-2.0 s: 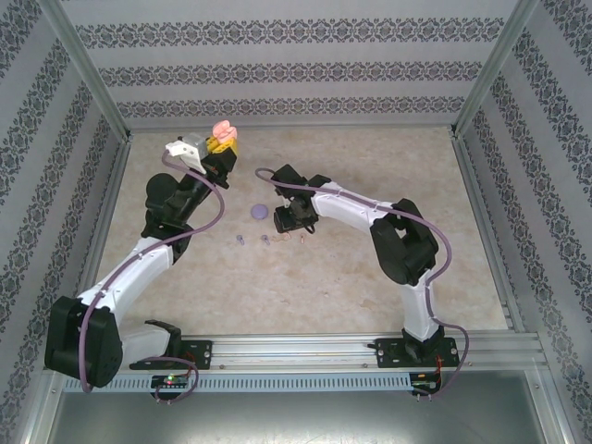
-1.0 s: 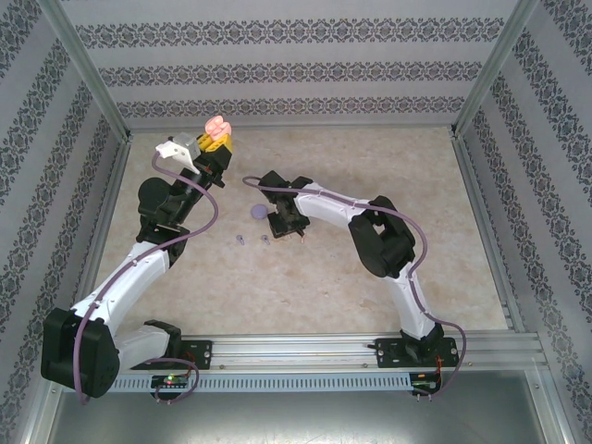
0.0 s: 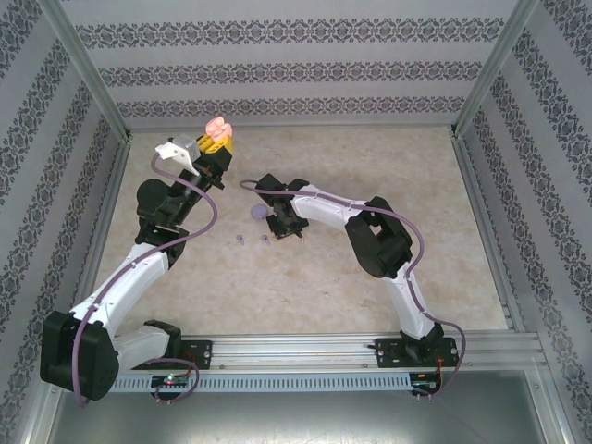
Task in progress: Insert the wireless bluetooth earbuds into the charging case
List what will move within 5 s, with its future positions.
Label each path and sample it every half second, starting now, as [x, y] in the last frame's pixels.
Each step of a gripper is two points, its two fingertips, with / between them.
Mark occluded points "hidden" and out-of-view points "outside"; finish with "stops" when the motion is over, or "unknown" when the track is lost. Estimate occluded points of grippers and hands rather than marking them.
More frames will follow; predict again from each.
pink charging case: [218, 129] [222, 131] [228, 136] [252, 150] [281, 164] [292, 166] stops
robot's left gripper: [222, 135]/[227, 137] [225, 137]/[230, 139] [229, 140]/[234, 143] [257, 158]/[262, 163] [288, 176]/[292, 181] [293, 170]/[297, 175] stops
robot's right gripper: [283, 234]/[290, 231] [285, 226]/[291, 224] [301, 188]/[307, 187] [321, 153]/[327, 152] [315, 150]/[322, 149] [303, 155]/[309, 153] [293, 160]/[298, 158] [291, 161]/[296, 159] [290, 162]/[294, 161] [289, 166]/[293, 164] [283, 170]/[296, 165]

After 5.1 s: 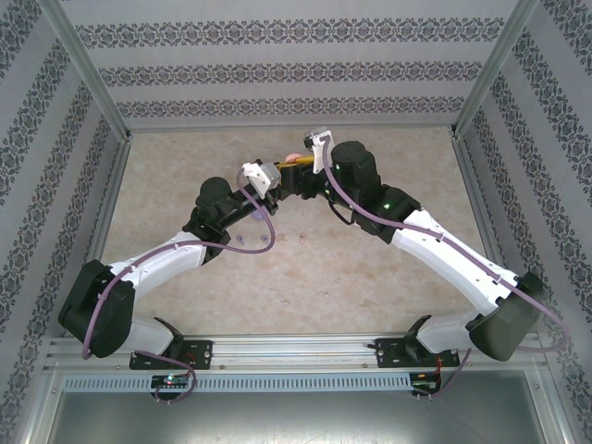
pink charging case: [293, 163] [291, 162] [280, 155] [261, 158] [252, 159] [246, 158] [245, 159] [245, 159] [248, 157] [252, 156] [265, 162]
pink earbud: hidden hidden [284, 158] [265, 161] [256, 162] [250, 161] [249, 162] [249, 162] [251, 159] [256, 158] [269, 165]
robot's left gripper: [295, 169]/[298, 174] [294, 165]/[298, 171] [281, 160]/[285, 165] [261, 162]/[267, 166] [254, 163]/[259, 167] [247, 162]/[253, 166] [246, 163]/[252, 167] [247, 163]/[252, 167] [249, 163]/[254, 167] [253, 160]/[258, 164] [263, 166]/[268, 171]
robot's right gripper: [282, 169]/[297, 163] [289, 153]/[313, 149] [315, 171]/[338, 173] [307, 228]/[325, 230] [302, 230]/[316, 232] [298, 234]/[310, 236] [299, 234]/[308, 235] [300, 234]/[307, 235] [305, 229]/[310, 230] [309, 189]/[315, 191] [316, 147]/[322, 148]

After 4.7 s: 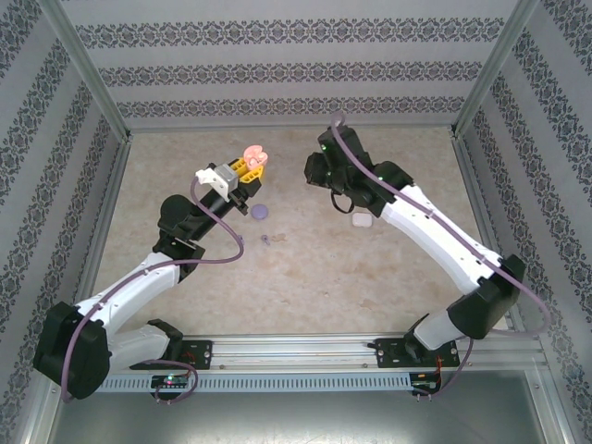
pink charging case: [255, 156] [272, 166] [278, 163] [283, 161] stops
pink earbud: [259, 159] [276, 168] [281, 166] [285, 165] hidden hidden [288, 164] [288, 164] [287, 163] hidden hidden
robot's left gripper: [256, 161]/[261, 166] [272, 170]/[277, 175] [285, 166]/[289, 171] stops
robot's right gripper: [312, 166]/[318, 168] [309, 144]/[315, 145] [295, 143]/[301, 144] [288, 148]/[294, 149] [285, 153]/[290, 154] [287, 154]/[292, 155] [293, 156]/[298, 157] [296, 155]/[301, 156] [300, 150]/[305, 150] [289, 151]/[293, 151] [286, 151]/[291, 152]

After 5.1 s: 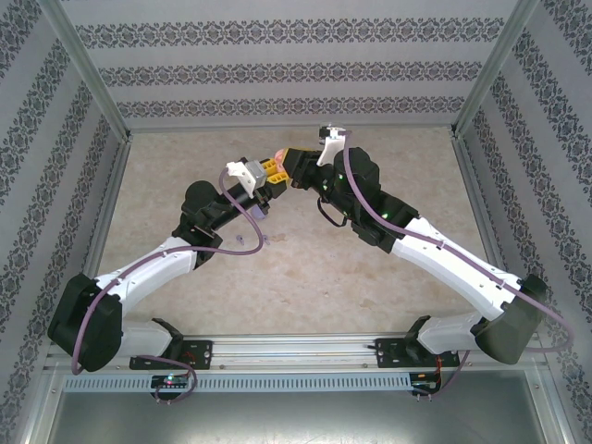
pink charging case: [284, 159] [284, 159] [285, 160] [286, 159] [288, 161] [298, 176] [308, 184] [318, 192] [327, 199] hidden hidden
pink earbud: hidden hidden hidden hidden [290, 165] [301, 179] hidden hidden hidden hidden hidden
pink earbud: [280, 163] [280, 163] [282, 164] [281, 163] [285, 165] [294, 179] hidden hidden hidden hidden hidden
robot's left gripper: [287, 165]/[291, 170] [287, 165]/[290, 171] [288, 167]/[292, 172] [288, 164]/[292, 170] [290, 166]/[294, 171] [298, 181]/[301, 186] [302, 185]/[305, 191] [314, 176]/[317, 179] [329, 212]/[333, 211] [338, 220]/[344, 219] [326, 220]/[341, 219]
robot's right gripper: [286, 151]/[291, 151] [288, 152]/[292, 152] [288, 156]/[292, 156] [287, 149]/[298, 149] [298, 145]/[316, 148] [301, 140]/[305, 141] [295, 165]/[296, 165] [356, 174]/[363, 177] [362, 189]/[378, 199] [362, 188]/[379, 198] [360, 184]/[382, 197]

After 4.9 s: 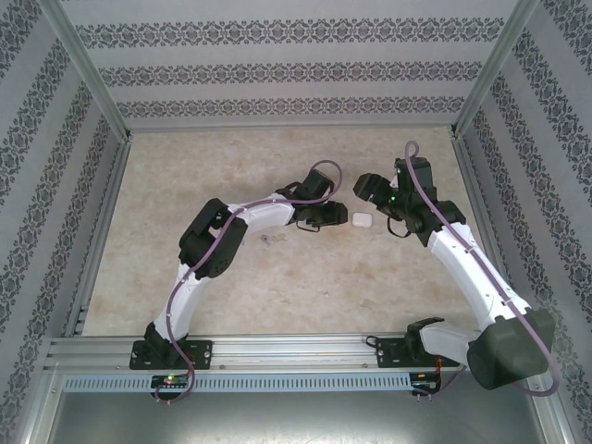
purple charging case: hidden hidden [259, 212] [259, 212] [259, 212] [259, 212] [259, 212] [259, 212] [259, 212] [259, 212] [285, 192]
robot's left gripper: [330, 221]/[344, 219] [308, 201]/[325, 201] [231, 169]/[252, 166] [191, 172]/[218, 165] [165, 181]/[196, 165] [159, 182]/[186, 163] [158, 179]/[185, 160] [161, 181]/[188, 162] [162, 181]/[189, 162] [165, 183]/[192, 164] [197, 188]/[219, 175]
robot's right gripper: [360, 186]/[381, 198] [356, 186]/[379, 198] [294, 192]/[320, 193] [265, 186]/[297, 176] [247, 190]/[274, 178] [251, 208]/[273, 198] [250, 211]/[271, 203] [252, 215]/[270, 208] [253, 215]/[269, 208] [254, 214]/[267, 209] [280, 180]/[294, 180]

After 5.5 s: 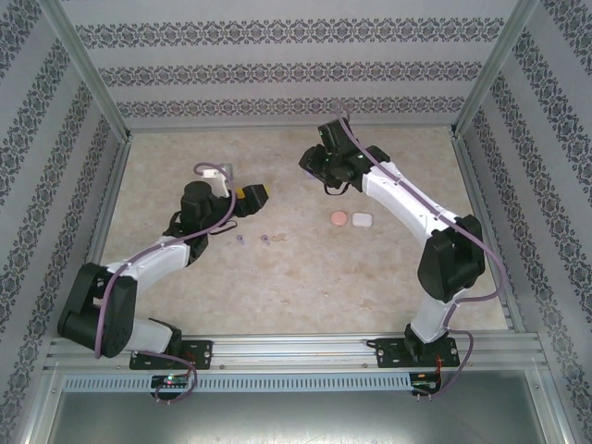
purple charging case: [312, 172] [306, 179] [301, 179] [301, 178] [300, 177] [299, 175] [299, 174] [298, 177] [298, 181] [299, 184] [299, 186]
robot's left gripper: [249, 190]/[267, 188] [284, 187]/[294, 188] [295, 180]/[303, 182] [298, 180]/[304, 180] [299, 176]/[303, 177] [299, 174]/[299, 174] [297, 174]/[298, 174] [295, 184]/[296, 184] [297, 189]/[298, 190] stops
robot's right gripper: [307, 164]/[319, 173] [305, 167]/[314, 180] [300, 169]/[309, 181] [298, 169]/[307, 181] [297, 166]/[306, 179] [297, 164]/[305, 176] [299, 158]/[313, 180] [336, 156]/[354, 174] [311, 181]/[327, 185] [304, 188]/[318, 190] [317, 188]/[329, 192]

